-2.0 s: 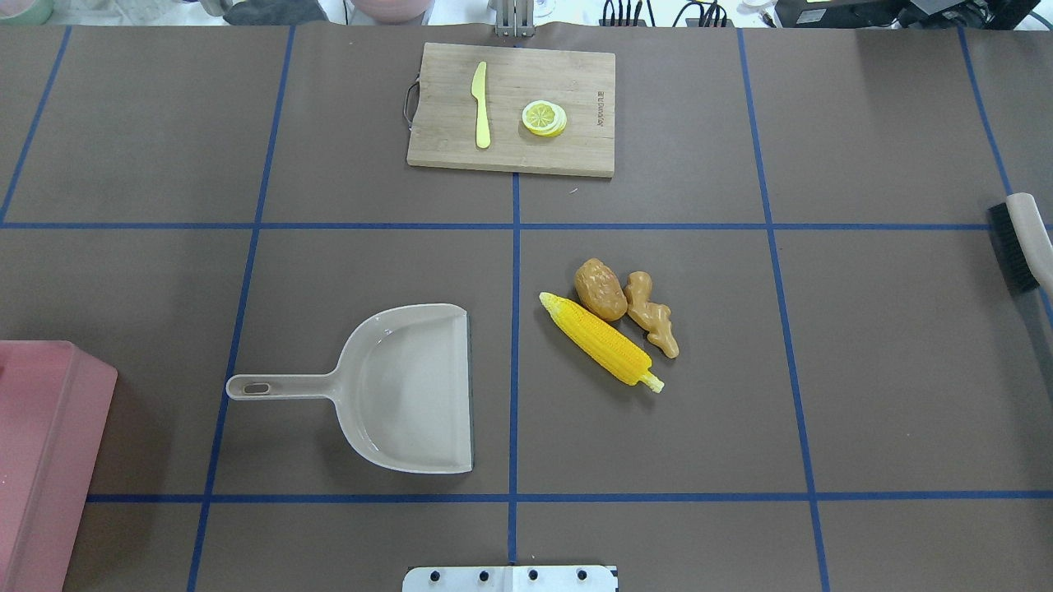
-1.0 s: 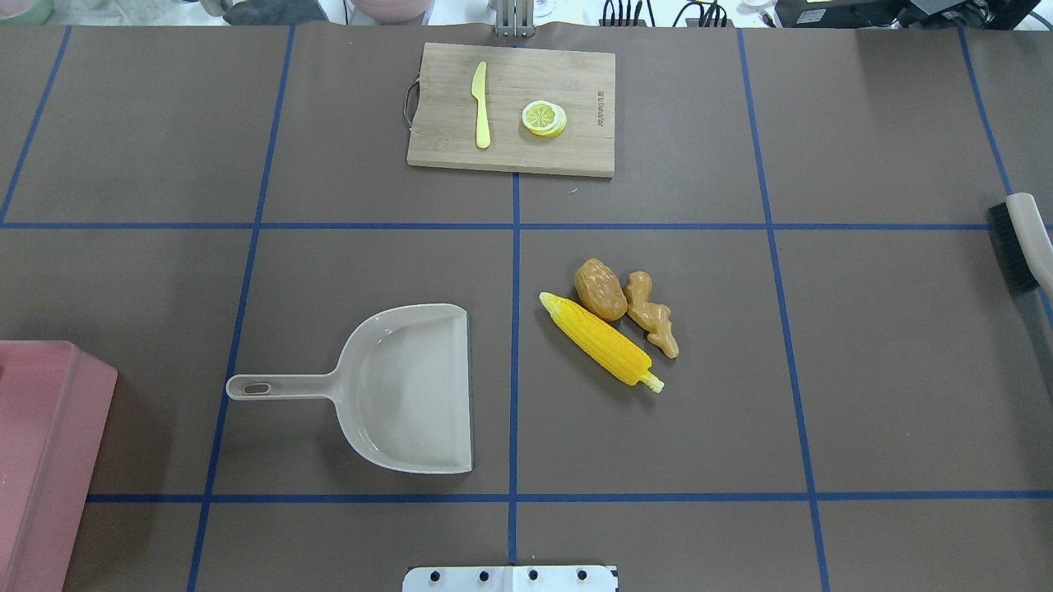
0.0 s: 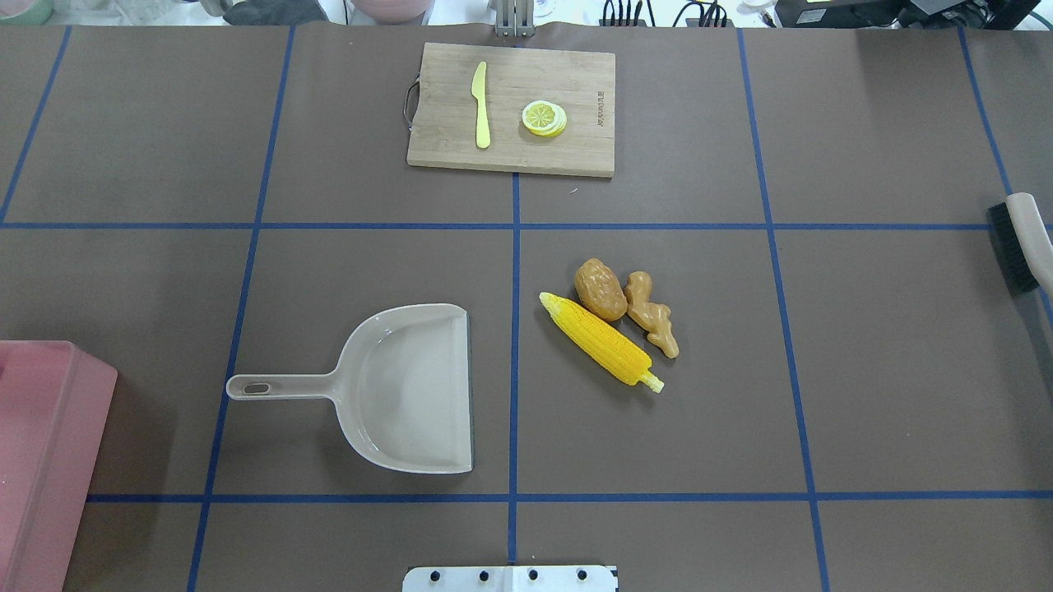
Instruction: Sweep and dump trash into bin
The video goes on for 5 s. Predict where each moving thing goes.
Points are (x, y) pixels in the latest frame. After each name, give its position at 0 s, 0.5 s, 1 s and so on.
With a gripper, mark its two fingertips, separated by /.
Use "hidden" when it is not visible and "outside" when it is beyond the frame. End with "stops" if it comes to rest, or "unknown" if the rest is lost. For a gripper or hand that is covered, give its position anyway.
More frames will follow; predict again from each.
robot's left gripper: outside outside outside outside outside outside outside (83, 200)/(86, 272) (156, 239)/(151, 308) (198, 233)/(188, 302) (256, 277)/(249, 345)
robot's right gripper: outside outside outside outside outside outside outside outside (1045, 322)/outside (1033, 330)/outside (1025, 329)/outside

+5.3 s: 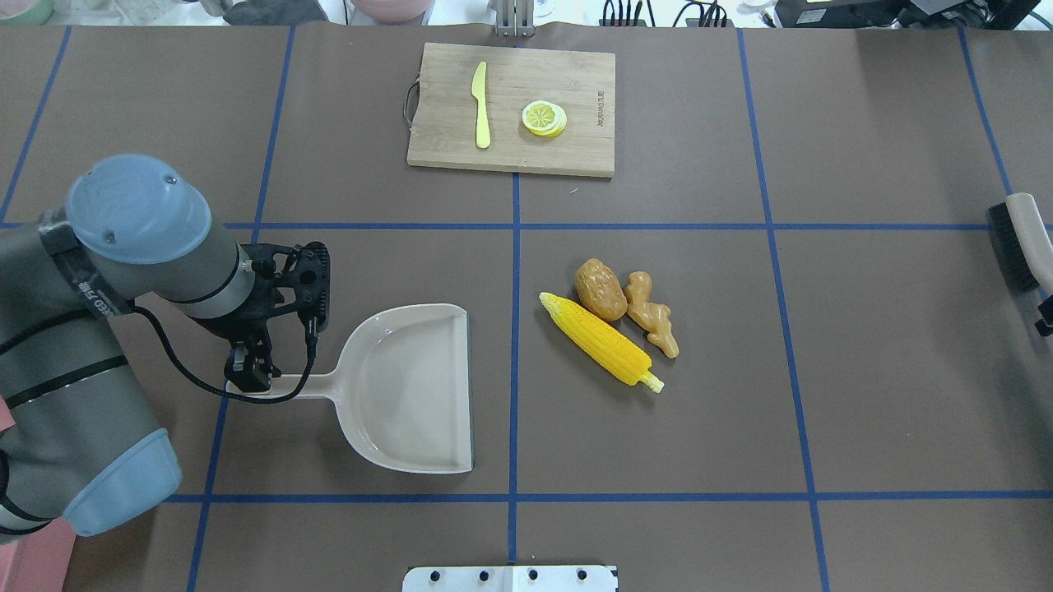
beige dustpan: (392, 388) (392, 388) (392, 388) (392, 388) (392, 385) (389, 375) (396, 361) (414, 337) (433, 316) (450, 308) (462, 309)
hand brush with black bristles: (1030, 257) (1038, 246) (1045, 227) (1050, 189) (1051, 163) (1048, 166) (1045, 169) (1045, 169) (1045, 169) (1044, 170) (1013, 181)
robot's left gripper: (277, 307)/(273, 374) (283, 338)/(278, 405) (287, 354)/(281, 419) (291, 357)/(285, 420) (297, 361)/(291, 418) (295, 378)/(293, 400) (297, 358)/(295, 380) (324, 334)/(323, 357) (342, 309)/(342, 330) (363, 302)/(363, 323) (380, 310)/(380, 331)
robot's right gripper: (1026, 330)/outside (1049, 329)/outside outside outside outside outside outside outside outside outside outside

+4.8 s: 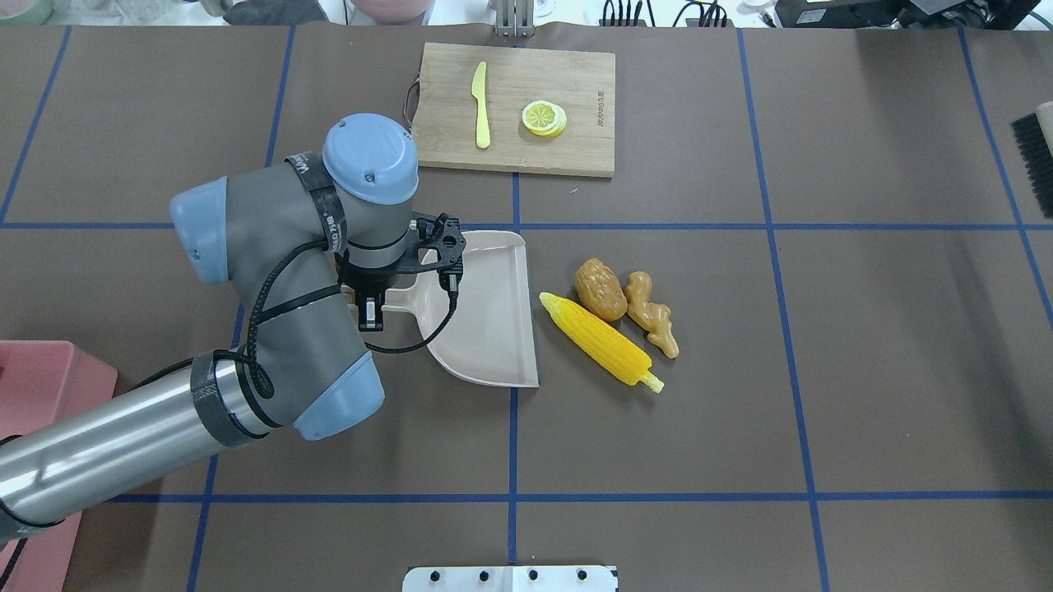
beige dustpan: (459, 307) (466, 311) (472, 314) (478, 320) (482, 326) (483, 325) (487, 321) stops
hand brush with black bristles: (1043, 171) (975, 193) (906, 214) (839, 236) (783, 259) (755, 274) (733, 290) (708, 299) (683, 308) (692, 297) (722, 267)
robot's left gripper: (372, 305)/(372, 325) (384, 312)/(384, 333) (387, 312)/(387, 332) (391, 317)/(391, 338) (395, 324)/(394, 344) (397, 323)/(398, 343) stops
robot's right gripper: outside (1026, 271)/(1042, 269) (914, 294)/(931, 293) (850, 311)/(866, 310) (786, 334)/(801, 334) (759, 347)/(774, 347) (731, 362)/(745, 362) (686, 367)/(700, 368) (679, 383)/(693, 384) (704, 353)/(717, 355) (724, 338)/(738, 340)

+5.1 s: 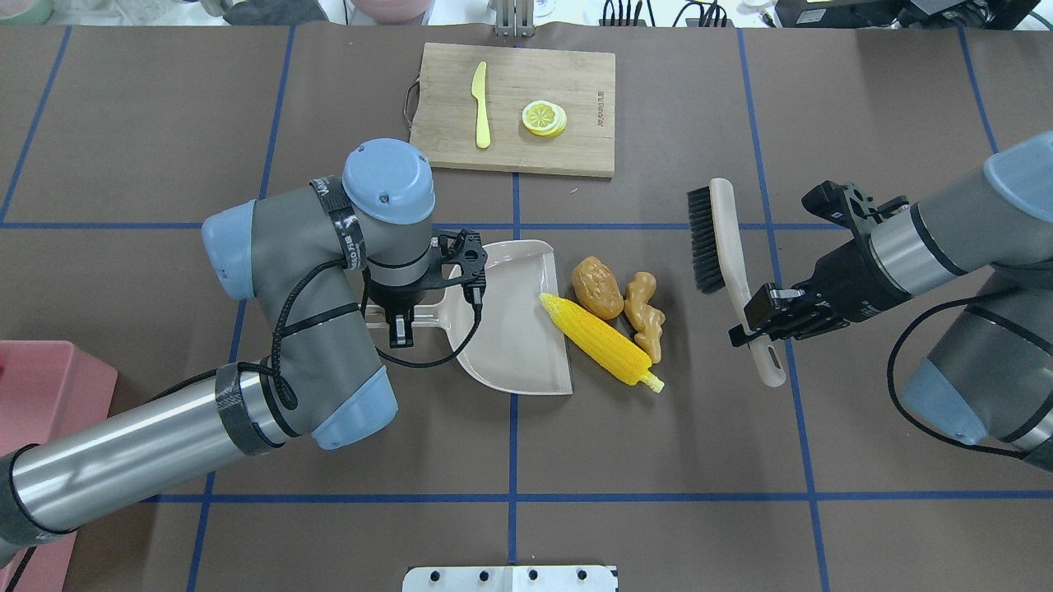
hand brush with black bristles: (726, 263) (735, 245) (744, 227) (742, 246) (719, 303) (714, 326) (697, 334) (670, 337) (620, 346) (569, 340) (556, 330)
yellow corn cob: (599, 340) (599, 340) (599, 340) (599, 340) (599, 340) (599, 340) (599, 341) (593, 347) (570, 366) (540, 372) (538, 370)
brown potato: (597, 288) (597, 288) (597, 288) (597, 288) (597, 288) (597, 288) (597, 288) (586, 282) (556, 268) (517, 265) (509, 268)
tan ginger root: (645, 316) (645, 316) (645, 316) (645, 316) (645, 316) (645, 316) (642, 316) (622, 316) (570, 323) (500, 342) (494, 342)
robot's right gripper: (726, 338)/(739, 341) (749, 322)/(762, 325) (751, 309)/(763, 311) (743, 323)/(755, 327) (721, 383)/(732, 384) (730, 415)/(739, 415) (706, 407)/(716, 407) (672, 415)/(682, 416) (621, 420)/(632, 422) (561, 418)/(574, 419) (547, 401)/(561, 403)

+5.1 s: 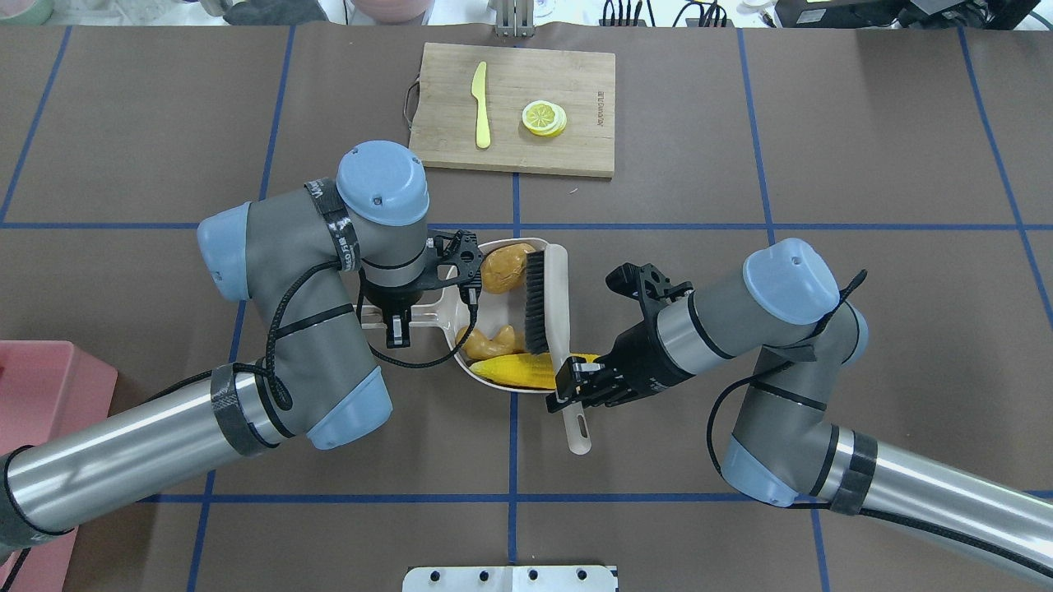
beige dustpan: (485, 316) (500, 301) (513, 280) (498, 246) (471, 214) (389, 188) (310, 168) (201, 160) (93, 151) (14, 152) (6, 175)
hand brush with black bristles: (555, 329) (628, 334) (689, 337) (745, 316) (808, 287) (873, 252) (913, 223) (956, 235) (999, 247) (1022, 257) (996, 264)
yellow corn cob: (538, 370) (558, 353) (578, 330) (566, 293) (541, 256) (458, 226) (372, 201) (258, 176) (145, 150) (54, 135) (17, 147)
brown potato: (508, 268) (521, 251) (531, 229) (509, 197) (476, 166) (388, 145) (314, 128) hidden hidden hidden hidden
tan ginger root: (494, 342) (515, 326) (533, 306) (518, 272) (490, 238) (406, 211) (322, 188) (206, 177) (89, 167) (7, 159) hidden
robot's left gripper: (400, 321)/(401, 341) (410, 312)/(411, 332) (428, 296)/(431, 316) (423, 270)/(428, 290) (385, 246)/(389, 266) (295, 230)/(300, 250) (177, 229)/(183, 248) (73, 222)/(83, 239) outside/(1, 241) outside outside
robot's right gripper: (550, 396)/(564, 399) (620, 385)/(634, 389) (687, 420)/(702, 424) (736, 392)/(750, 397) (806, 365)/(819, 372) (872, 323)/(883, 328) (917, 297)/(927, 299) (958, 278)/(968, 277) (1010, 309)/(1025, 306) outside (1029, 346)/(1048, 345)

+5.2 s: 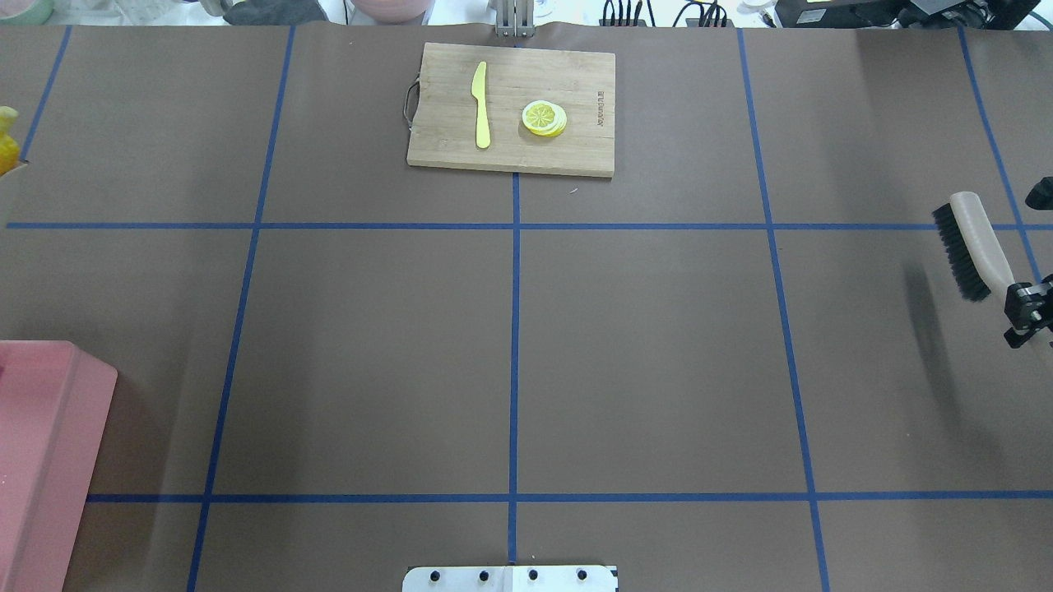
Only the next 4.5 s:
hand brush with black bristles: (986, 266) (955, 272) (949, 276) (943, 277) (933, 270) (924, 263) (910, 259) stops
yellow corn cob: (3, 151) (0, 165) (0, 166) hidden hidden hidden (0, 257) hidden hidden hidden
robot's right gripper: (998, 341)/(1017, 340) (965, 343)/(982, 342) (959, 349)/(976, 347) (954, 348)/(971, 347) (943, 338)/(960, 337) (934, 330)/(950, 329) (924, 323)/(941, 321) (917, 321)/(945, 319) (912, 316)/(944, 313) (933, 276)/(991, 267)

